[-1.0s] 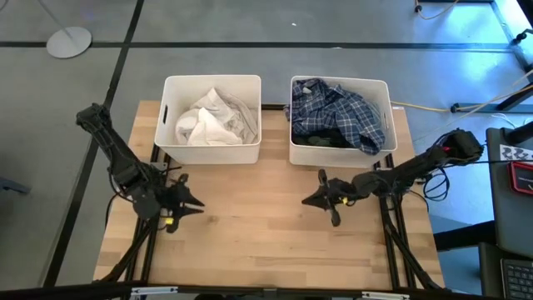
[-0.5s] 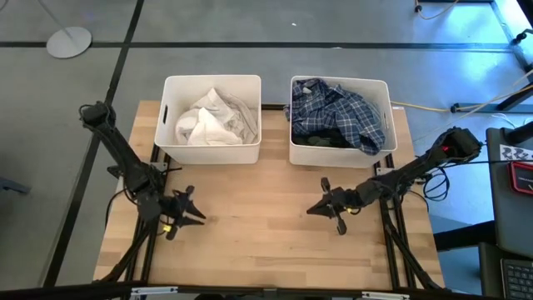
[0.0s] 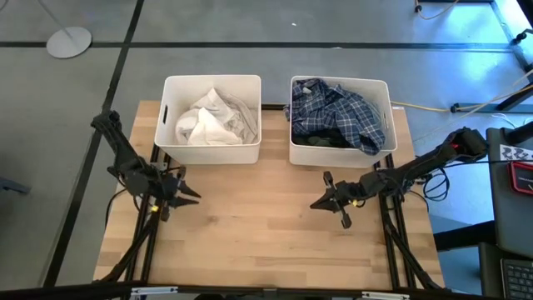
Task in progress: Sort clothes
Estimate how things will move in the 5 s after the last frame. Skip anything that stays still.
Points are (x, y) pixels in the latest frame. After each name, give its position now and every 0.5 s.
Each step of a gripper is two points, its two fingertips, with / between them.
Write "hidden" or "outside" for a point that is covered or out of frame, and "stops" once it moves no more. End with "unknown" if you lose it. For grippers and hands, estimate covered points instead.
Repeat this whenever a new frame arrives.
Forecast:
robot's left gripper: (201, 199)/(200, 203) (200, 196)/(198, 200) (205, 182)/(205, 187) (205, 185)/(204, 190) (206, 188)/(205, 191) (210, 177)/(210, 177) stops
robot's right gripper: (310, 208)/(310, 208) (310, 206)/(310, 206) (314, 196)/(314, 196) (332, 193)/(332, 193) (336, 191)/(336, 191) (336, 192)/(336, 192) (336, 191)/(336, 191) (336, 191)/(336, 191) (336, 191)/(336, 191) (336, 191)/(336, 191) (352, 215)/(351, 214)

